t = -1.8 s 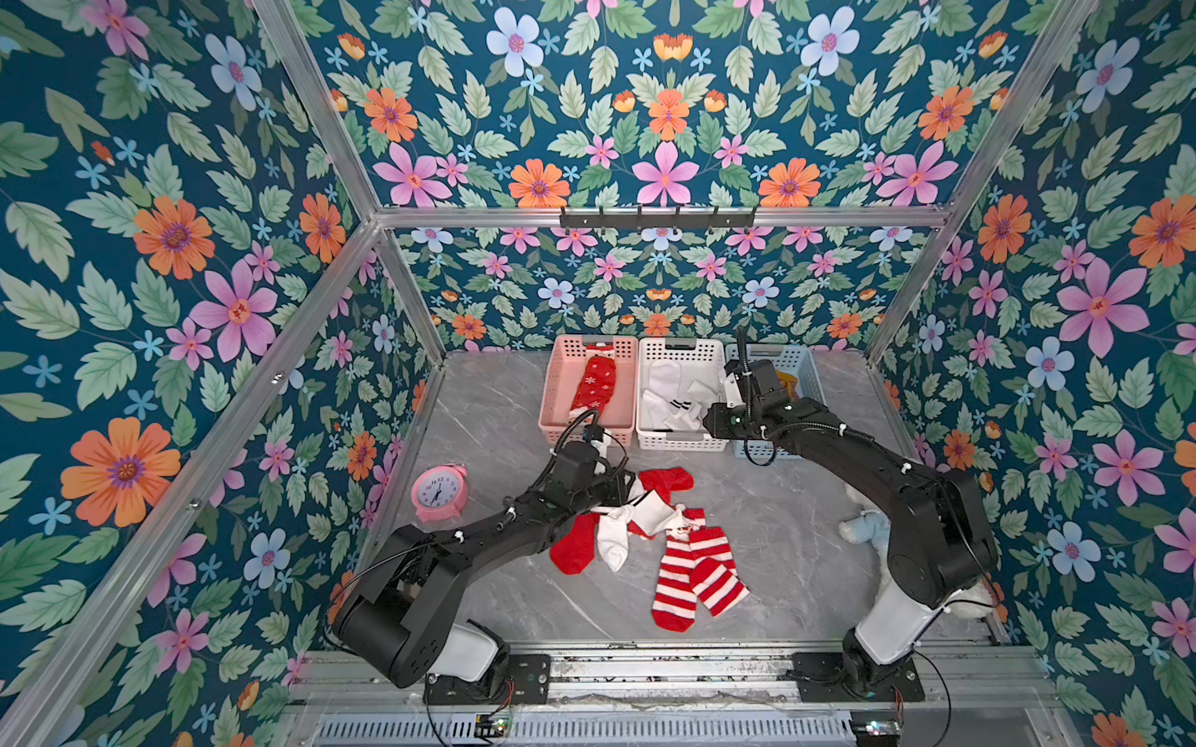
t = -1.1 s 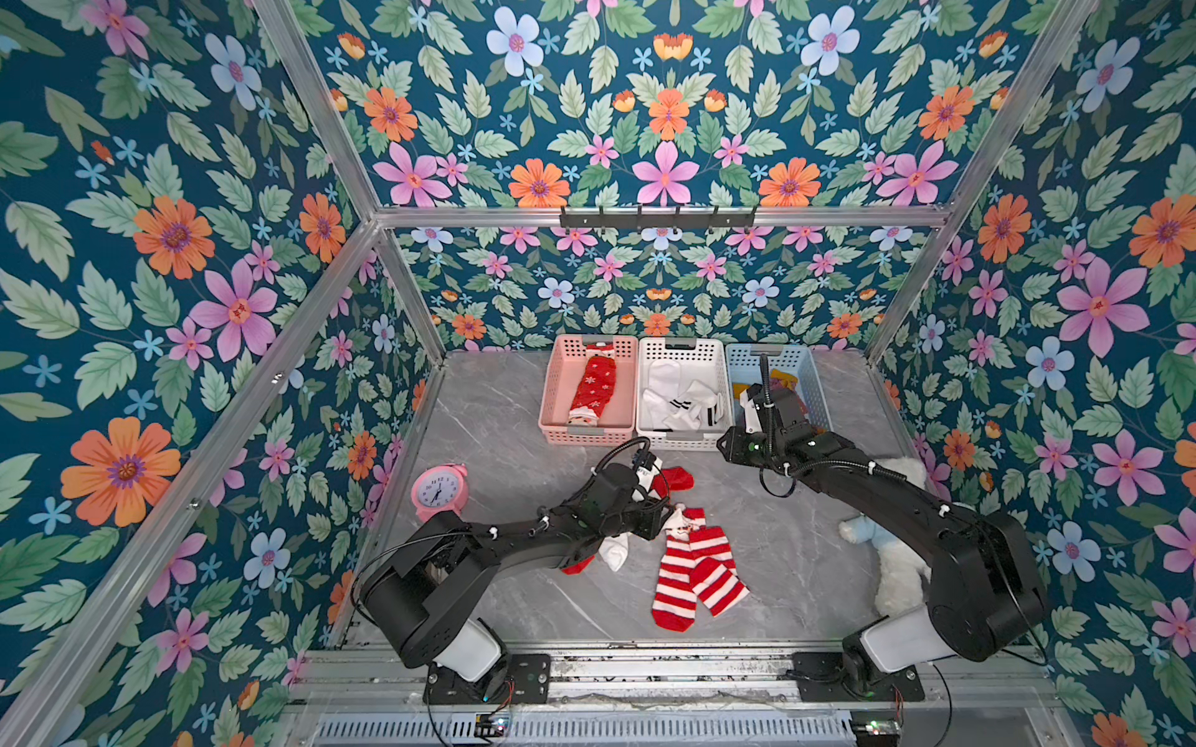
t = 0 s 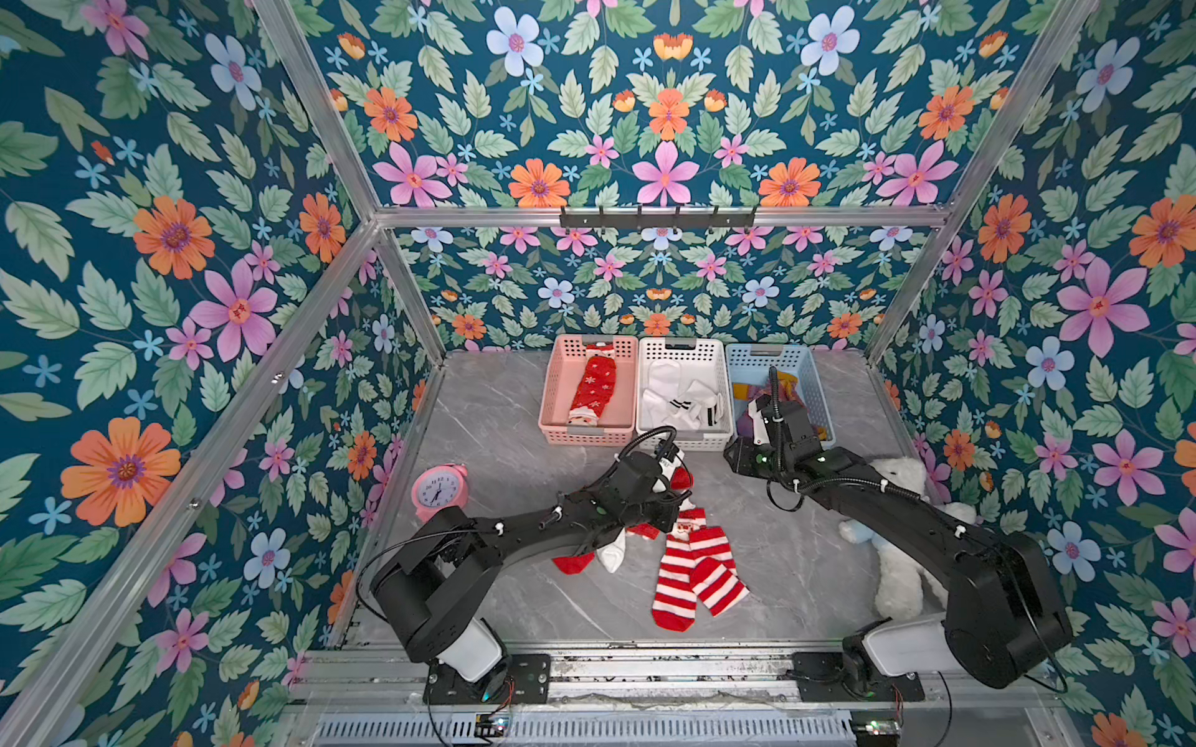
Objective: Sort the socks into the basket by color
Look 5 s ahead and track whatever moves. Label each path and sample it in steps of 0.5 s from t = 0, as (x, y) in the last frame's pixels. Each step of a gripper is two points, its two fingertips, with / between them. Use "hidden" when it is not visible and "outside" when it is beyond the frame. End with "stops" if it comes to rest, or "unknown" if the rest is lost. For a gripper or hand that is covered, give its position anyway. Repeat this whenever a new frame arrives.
white sock with black stripes: (663, 500) hidden (671, 402) (674, 402) (680, 403) stops
left gripper: (682, 504)/(675, 515) (695, 463)/(688, 472) (684, 395)/(678, 403) (677, 369)/(671, 381) (673, 370)/(666, 391) (668, 371)/(660, 400) (645, 404)/(637, 431) (627, 426)/(618, 453) (613, 439)/(605, 467) stops
right gripper: (725, 450)/(733, 471) (731, 458)/(738, 478) (733, 463)/(741, 483) (733, 467)/(740, 488) (730, 472)/(738, 492) (727, 476)/(735, 496) (699, 475)/(706, 497) (664, 487)/(673, 509) (629, 507)/(640, 530) (622, 515)/(632, 530) (626, 510)/(632, 519)

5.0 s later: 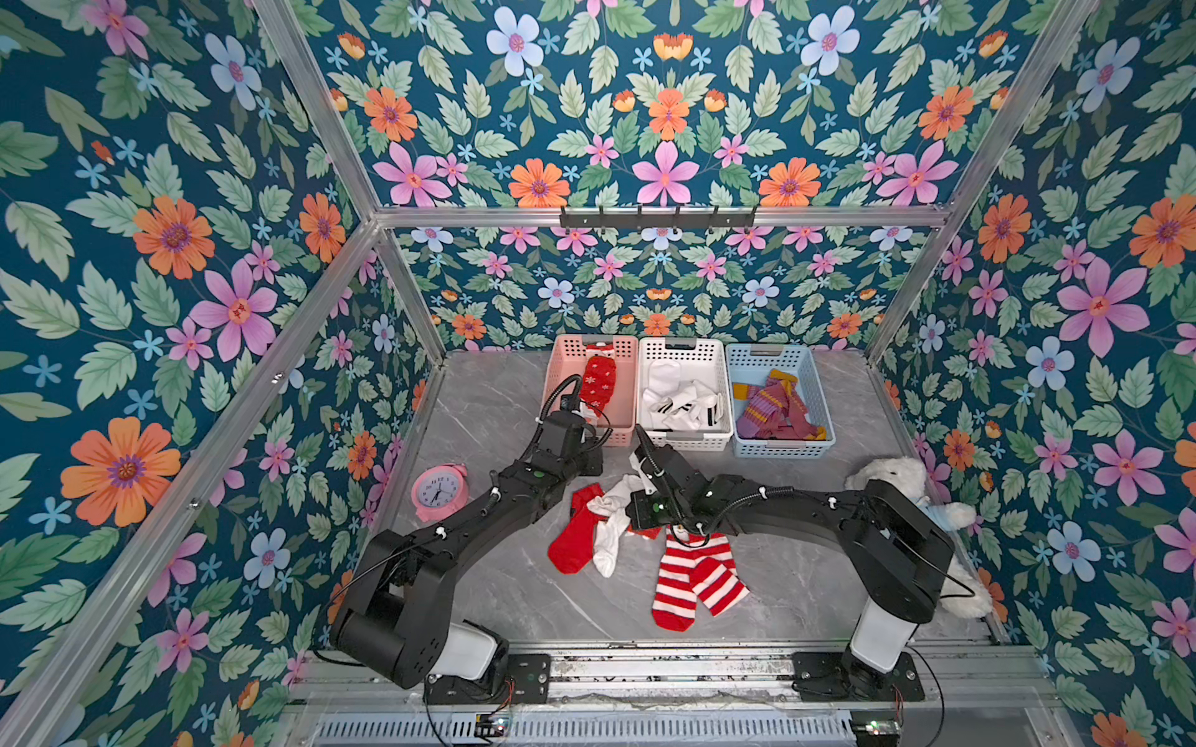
plain white sock: (609, 540) (628, 497) (659, 446) (678, 423) (686, 413) stops
left gripper: (605, 444)/(598, 472) (604, 446)/(596, 474) (604, 451)/(596, 477) (605, 452)/(597, 478) (605, 452)/(598, 478) (607, 452)/(600, 480) (622, 460)/(611, 486) (666, 490)/(654, 515) (694, 506)/(679, 527) (702, 512)/(688, 529) (700, 513)/(689, 524)
right gripper: (626, 510)/(632, 519) (632, 472)/(637, 482) (663, 419)/(668, 429) (684, 395)/(689, 404) (693, 385)/(699, 394) (695, 372)/(699, 391) (703, 375)/(707, 395) (727, 405)/(733, 427) (751, 431)/(756, 452) (755, 436)/(761, 458) (756, 440)/(762, 463)

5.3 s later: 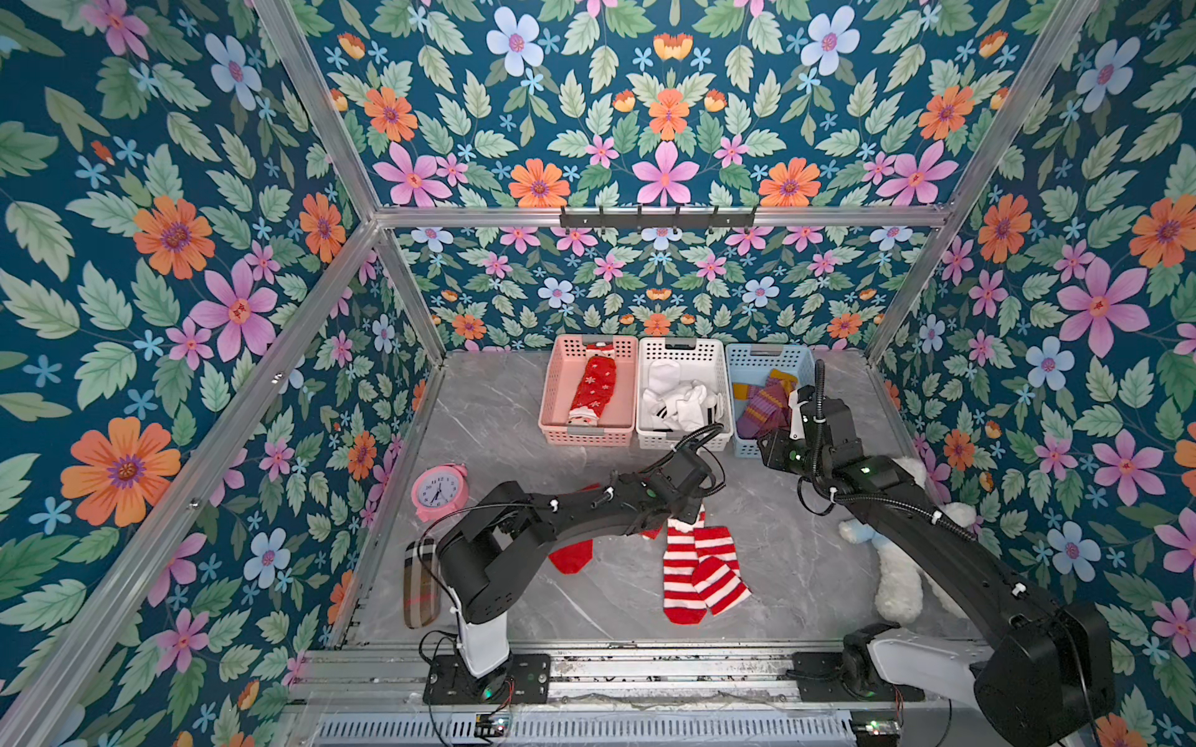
red-white striped Santa sock: (684, 564) (651, 500) (620, 427) (605, 390) (600, 390) (592, 394) stops
left gripper: (699, 514)/(690, 521) (665, 460)/(655, 466) (631, 388)/(621, 395) (616, 342)/(606, 349) (609, 340)/(601, 350) (594, 342)/(585, 360) (590, 347)/(580, 374) (595, 371)/(587, 400) (600, 403)/(592, 431) stops
right gripper: (757, 443)/(762, 465) (760, 446)/(765, 469) (761, 451)/(767, 473) (762, 455)/(768, 477) (762, 457)/(768, 479) (761, 459)/(767, 481) (744, 478)/(751, 502) (718, 502)/(725, 527) (693, 521)/(701, 547) (695, 527)/(703, 550) (697, 533)/(706, 552)

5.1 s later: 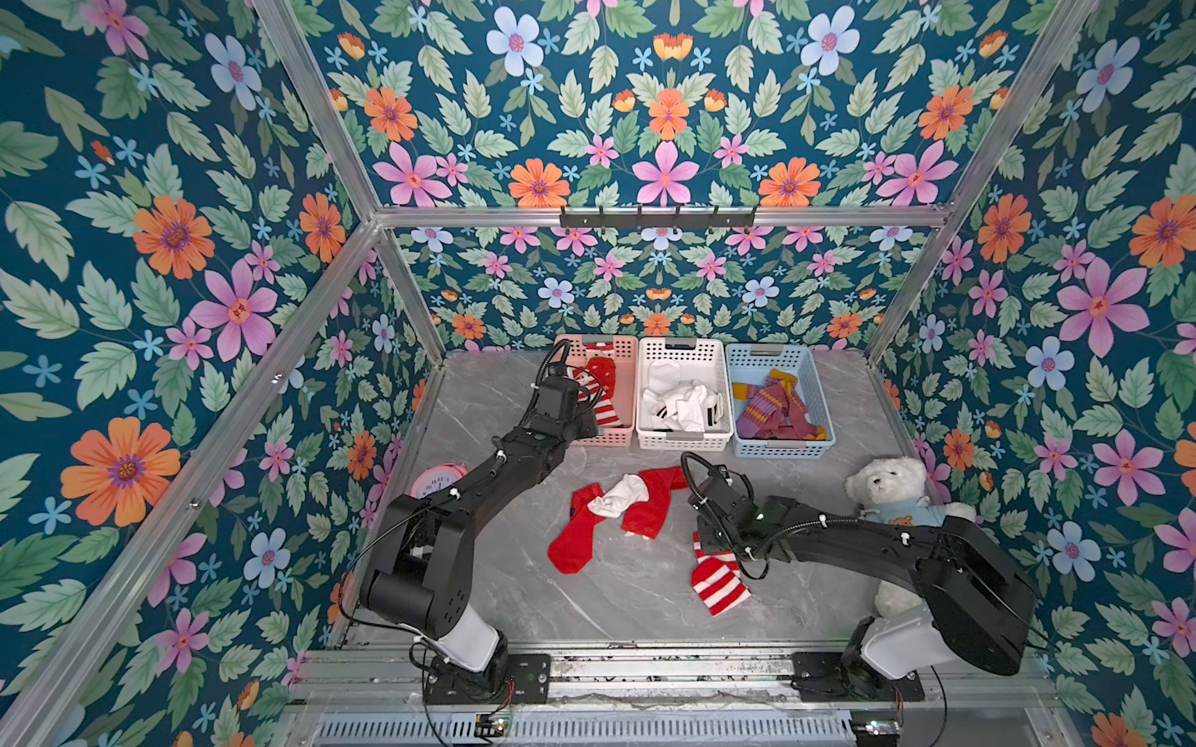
red-white striped sock: (718, 570) (718, 570) (716, 566) (698, 532) (676, 488) (639, 424) (617, 397) (612, 393) (610, 389) (606, 393) (605, 398)
left gripper: (598, 407)/(591, 435) (598, 407)/(591, 435) (596, 409)/(589, 437) (594, 413)/(587, 440) (591, 419)/(584, 445) (587, 433)/(579, 459) (585, 442)/(577, 469) stops
right gripper: (697, 534)/(706, 553) (697, 540)/(706, 555) (695, 538)/(703, 547) (680, 499)/(686, 509) (659, 455)/(665, 464) (625, 393)/(631, 402) (603, 357)/(609, 367) (600, 345)/(606, 355) (604, 343)/(609, 352) (600, 344)/(608, 359) (603, 381)/(615, 402)

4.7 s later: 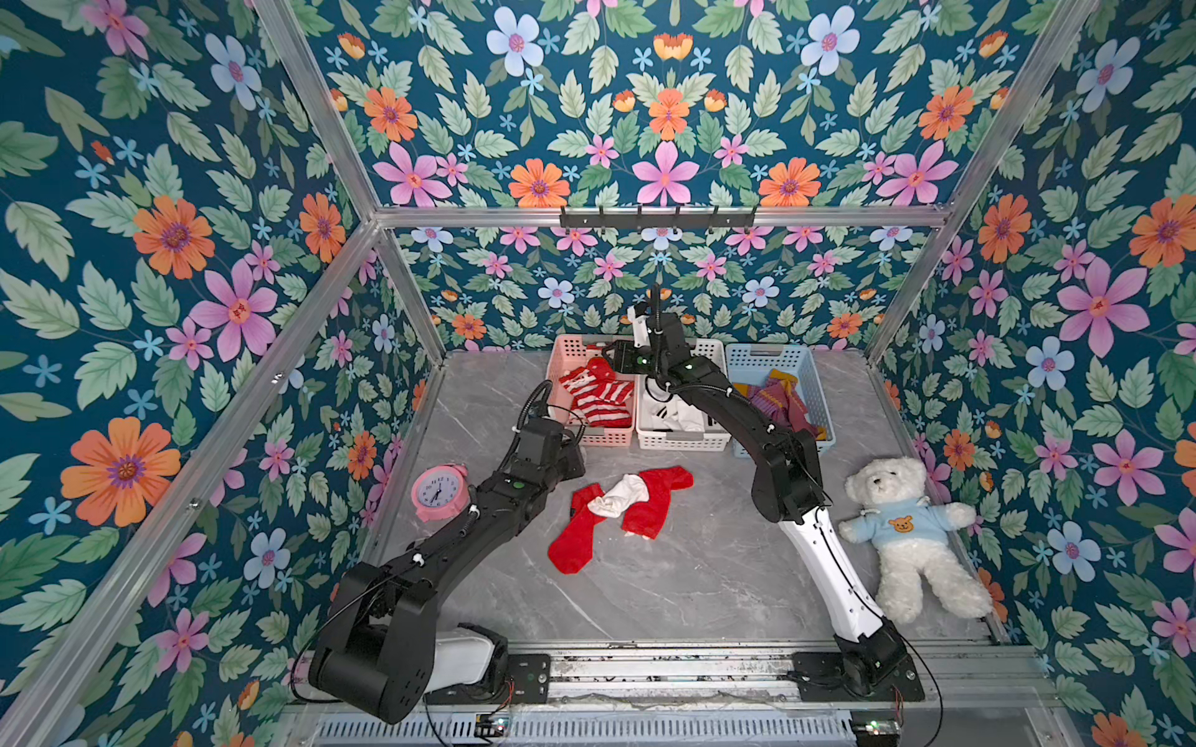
short white sock: (619, 495) (619, 495) (619, 495) (617, 495) (614, 494) (611, 493) (633, 437) (653, 397) (663, 380) stops
left gripper: (585, 450)/(576, 476) (586, 442)/(579, 468) (589, 437)/(579, 465) (588, 437)/(579, 465) (588, 437)/(579, 465) (587, 437)/(579, 465) (587, 440)/(577, 469) (588, 444)/(578, 472) (590, 448)/(580, 475) (601, 460)/(589, 484) (614, 476)/(599, 496)
right gripper: (596, 344)/(607, 364) (607, 406)/(620, 426) (607, 474)/(621, 495) (605, 495)/(619, 514) (608, 491)/(619, 505) (611, 487)/(619, 497) (639, 429)/(645, 438) (661, 382)/(667, 394) (675, 353)/(679, 370) (687, 350)/(691, 369) (698, 377)/(704, 399)

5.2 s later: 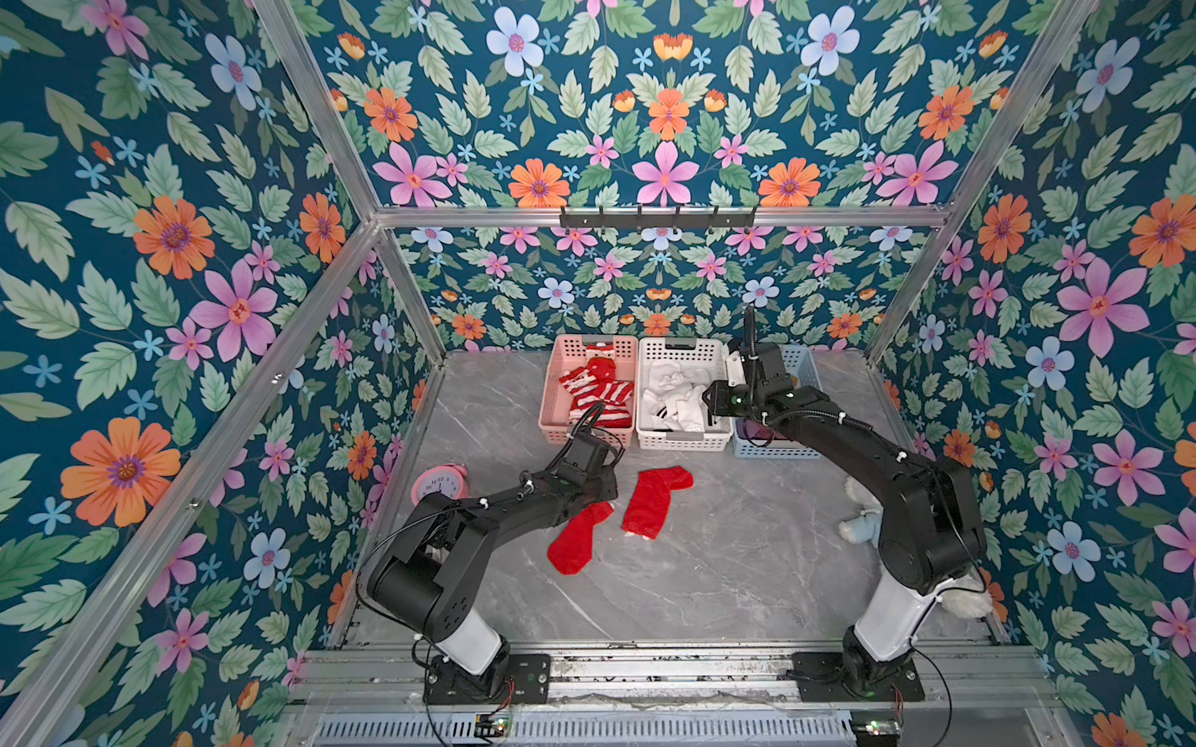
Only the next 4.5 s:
plain red sock: (577, 529) (577, 529) (579, 527) (589, 508) (590, 459) (579, 405) (589, 353) (598, 347) (604, 372) (602, 378)
left gripper: (619, 482)/(602, 500) (617, 487)/(600, 502) (615, 494)/(604, 502) (615, 475)/(605, 483) (608, 426)/(598, 433) (596, 370)/(587, 377) (603, 325)/(593, 333) (607, 325)/(598, 339) (592, 360)/(591, 387) (584, 381)/(586, 410)
right gripper: (703, 392)/(710, 415) (701, 407)/(708, 430) (700, 413)/(707, 435) (705, 418)/(712, 441) (712, 425)/(719, 448) (718, 433)/(725, 456) (724, 443)/(731, 466) (728, 453)/(735, 475) (726, 459)/(734, 481) (720, 462)/(728, 484)

